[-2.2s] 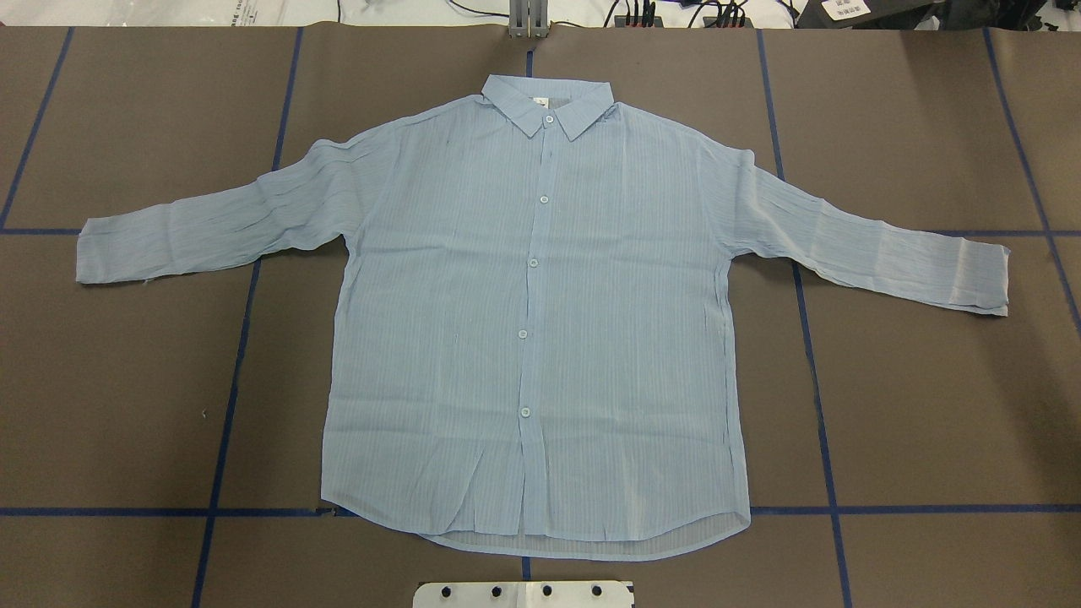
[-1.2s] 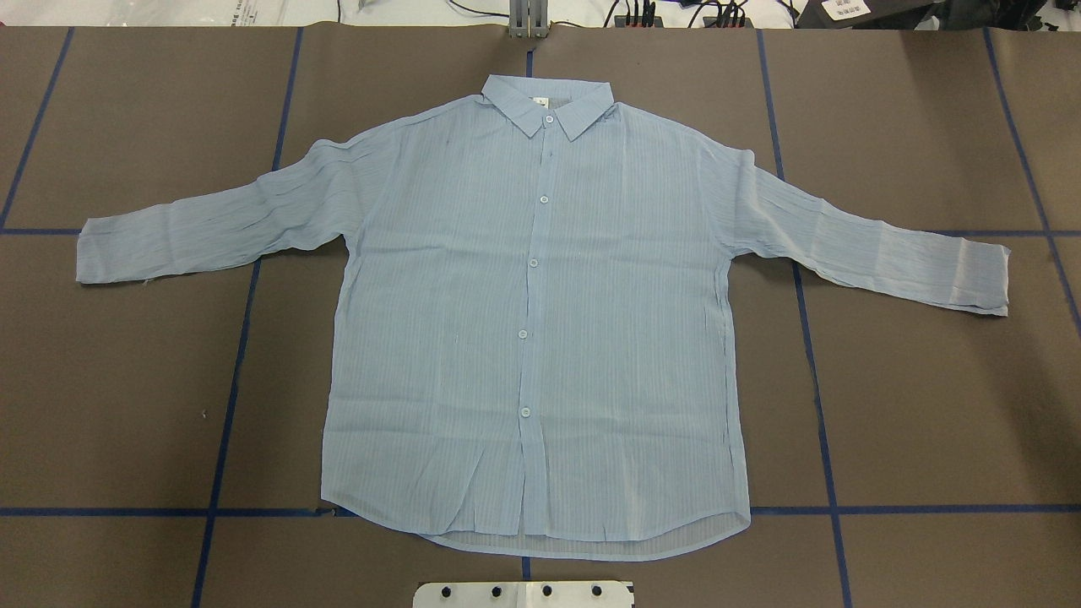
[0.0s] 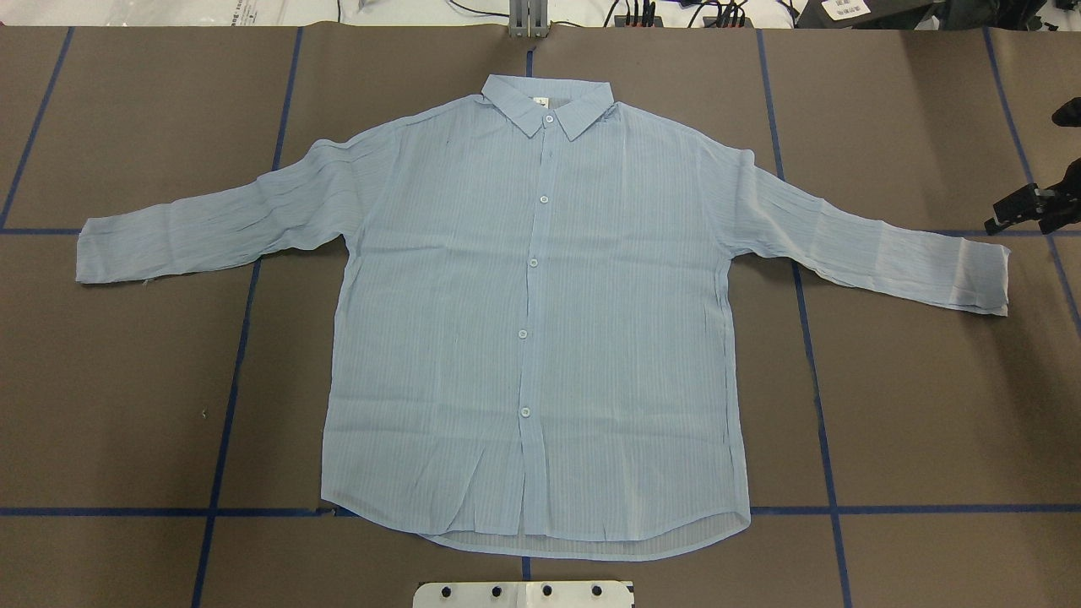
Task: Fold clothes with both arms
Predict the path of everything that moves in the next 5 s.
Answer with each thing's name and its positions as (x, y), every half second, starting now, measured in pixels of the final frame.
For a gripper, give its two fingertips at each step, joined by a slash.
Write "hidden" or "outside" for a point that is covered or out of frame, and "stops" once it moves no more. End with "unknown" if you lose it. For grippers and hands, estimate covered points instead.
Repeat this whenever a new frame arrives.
light blue button-up shirt: (539, 314) (539, 314) (539, 314) (539, 314) (539, 314) (539, 314) (539, 314) (534, 314) (526, 314) (516, 316) (506, 317)
robot's right gripper: (989, 231)/(1039, 230) (990, 242)/(1038, 241) (978, 250)/(1023, 249) (979, 254)/(1019, 253) (982, 255)/(1015, 254) (985, 257)/(1013, 256) (991, 245)/(992, 245) (971, 219)/(971, 219) (861, 207)/(862, 207) (632, 182)/(632, 183) (496, 186)/(497, 186)

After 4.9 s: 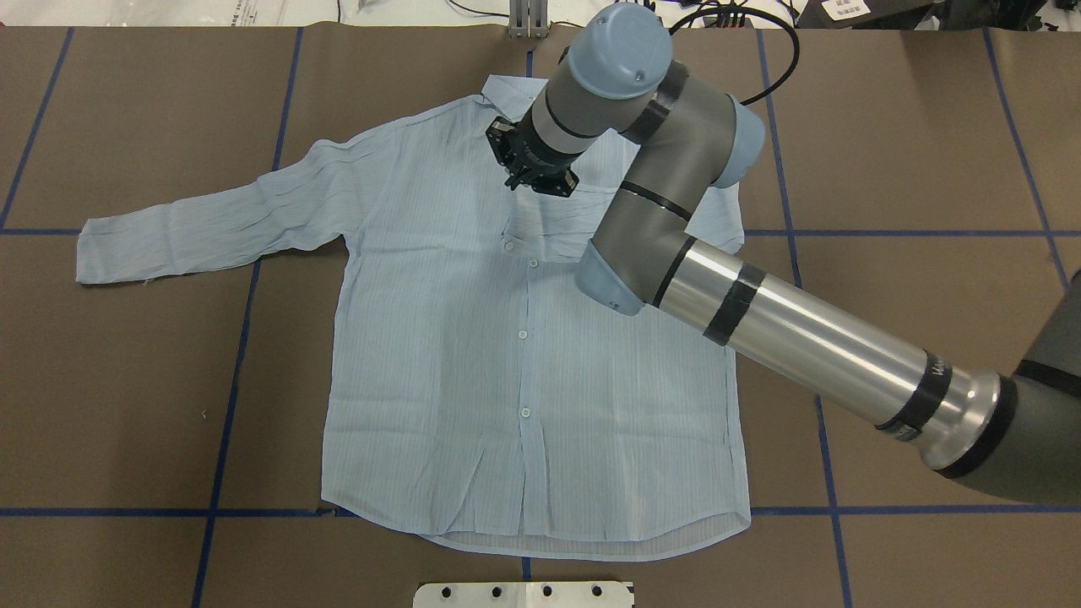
robot's left gripper: outside outside outside outside outside/(35, 215) (44, 223)/(97, 228) (68, 224)/(115, 229) (80, 228)/(100, 230) (85, 224)/(86, 224) (86, 216)/(87, 216) (64, 215)/(102, 218)
robot's right gripper: (510, 183)/(510, 183) (467, 193)/(467, 193) (447, 181)/(468, 198) (425, 152)/(471, 192) (515, 156)/(564, 202) (634, 150)/(684, 196) (673, 156)/(722, 201) stops

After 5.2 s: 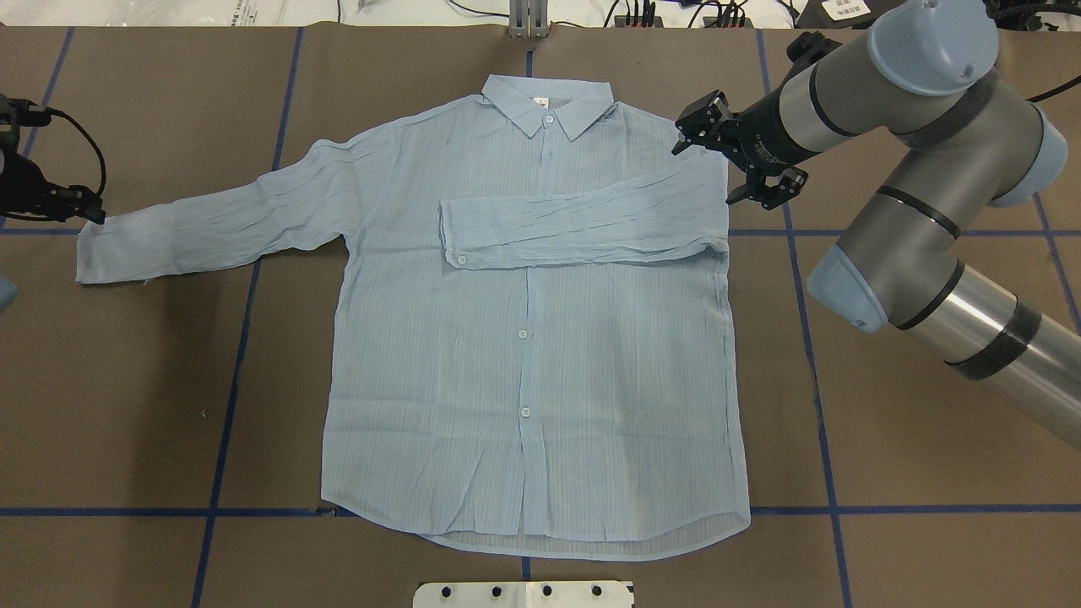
light blue button-up shirt: (505, 317) (505, 317) (505, 317) (505, 317) (505, 317) (506, 318) (519, 321) (530, 326) (539, 329) stops
robot's left gripper: (66, 216)/(102, 219) (69, 220)/(102, 223) (69, 223)/(101, 226) (74, 227)/(104, 229) (81, 230)/(102, 232) (110, 224)/(111, 224) (232, 205)/(233, 205) (455, 209)/(456, 209) (582, 195)/(582, 194) (611, 194)/(612, 194) (616, 201)/(647, 182)
robot's right gripper: (678, 151)/(727, 196) (678, 152)/(727, 197) (679, 152)/(728, 197) (679, 151)/(728, 196) (679, 151)/(728, 196) (681, 152)/(730, 197) (732, 154)/(783, 193) (812, 167)/(867, 197) (833, 178)/(888, 206) stops

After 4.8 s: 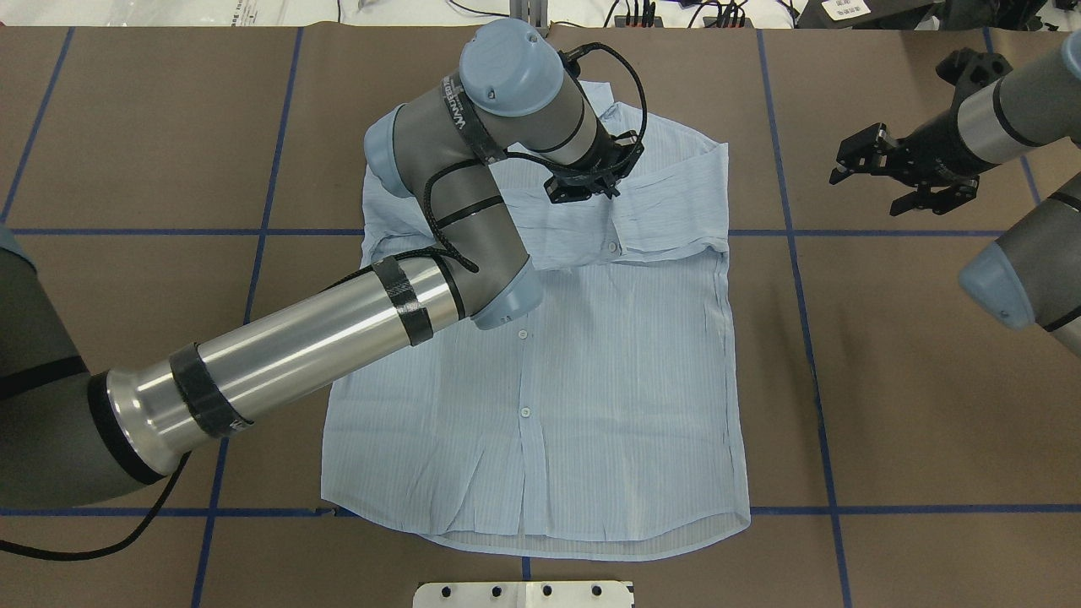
robot's left gripper: (617, 193)/(624, 189) (606, 211)/(657, 178) (523, 243)/(572, 217) (424, 269)/(483, 253) (391, 279)/(452, 263) (387, 280)/(447, 263) (379, 284)/(439, 266) (378, 284)/(438, 266) (374, 286)/(434, 268) (349, 305)/(406, 286) (307, 405)/(360, 384)
robot's right gripper: (833, 178)/(889, 207) (815, 188)/(870, 221) (780, 296)/(836, 327) (731, 405)/(785, 445) (717, 462)/(765, 510) (722, 483)/(767, 527) (715, 491)/(758, 533) (724, 499)/(753, 526) (735, 509)/(738, 512) stops

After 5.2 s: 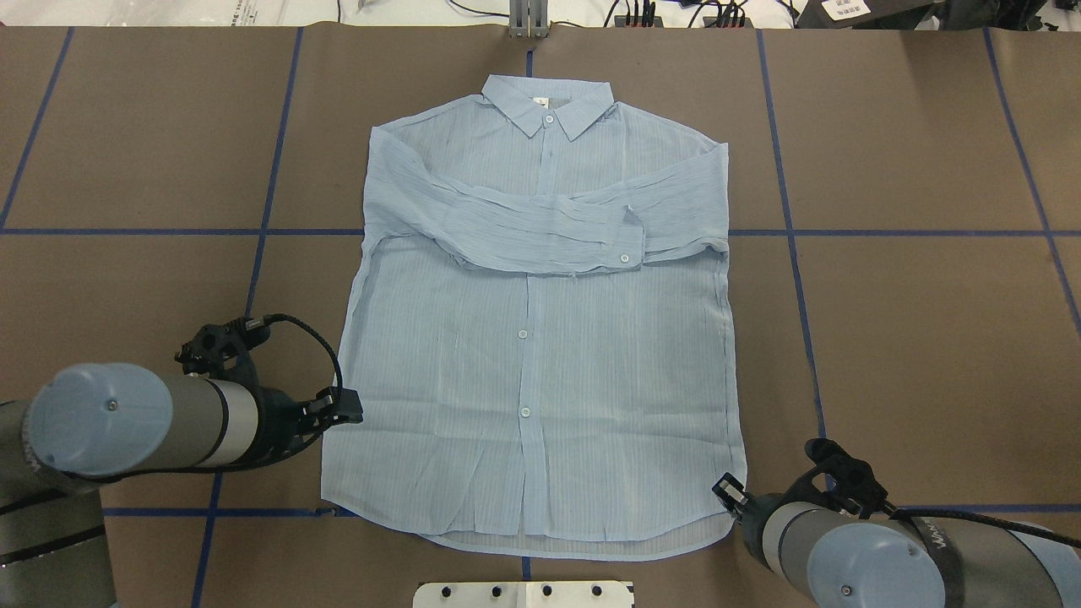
robot's left gripper: (305, 439)/(358, 416) (304, 494)/(356, 469) (311, 497)/(344, 482) (316, 495)/(339, 485) (317, 498)/(340, 487) (319, 504)/(341, 494) (331, 502)/(334, 500) (340, 503)/(340, 503) (360, 538)/(360, 538) (357, 544)/(358, 544) (333, 418)/(333, 418)
robot's right gripper: (736, 507)/(736, 507) (735, 504)/(735, 504) (735, 504)/(735, 505) (735, 504)/(735, 505) (735, 504)/(735, 505) (734, 504)/(734, 505) (734, 504)/(734, 504) (736, 503)/(736, 504) (767, 520)/(768, 520) (779, 520)/(779, 521) (765, 418)/(765, 418)

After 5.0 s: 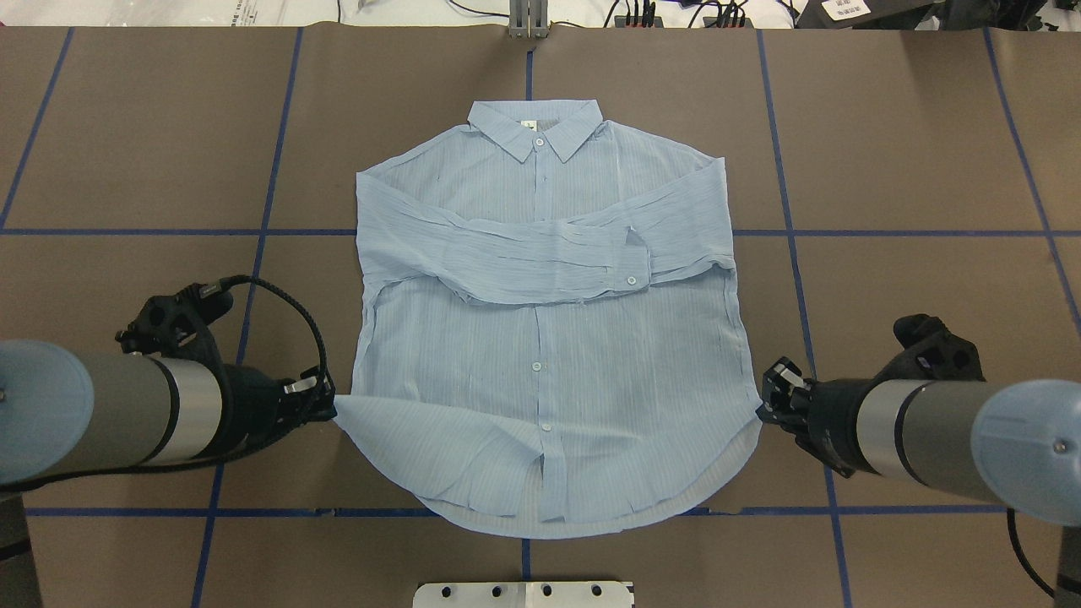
light blue button-up shirt: (547, 324) (547, 289) (548, 263) (543, 247) (542, 237) (542, 228) stops
robot's left gripper: (332, 409)/(333, 409) (346, 314)/(346, 314) (360, 239)/(361, 239) (351, 204)/(351, 204) (351, 175)/(352, 175) (352, 150)/(352, 150) (356, 147)/(357, 147) (357, 147)/(357, 147) (350, 148)/(373, 137) (339, 151)/(365, 139) (333, 154)/(358, 143)
robot's right gripper: (763, 410)/(764, 410) (761, 307)/(762, 308) (740, 221)/(740, 222) (731, 184)/(731, 184) (726, 155)/(727, 155) (728, 144)/(728, 144) (724, 149)/(724, 149) (719, 151)/(721, 153) (709, 157)/(743, 189) (727, 232)/(772, 277) (718, 270)/(763, 313)

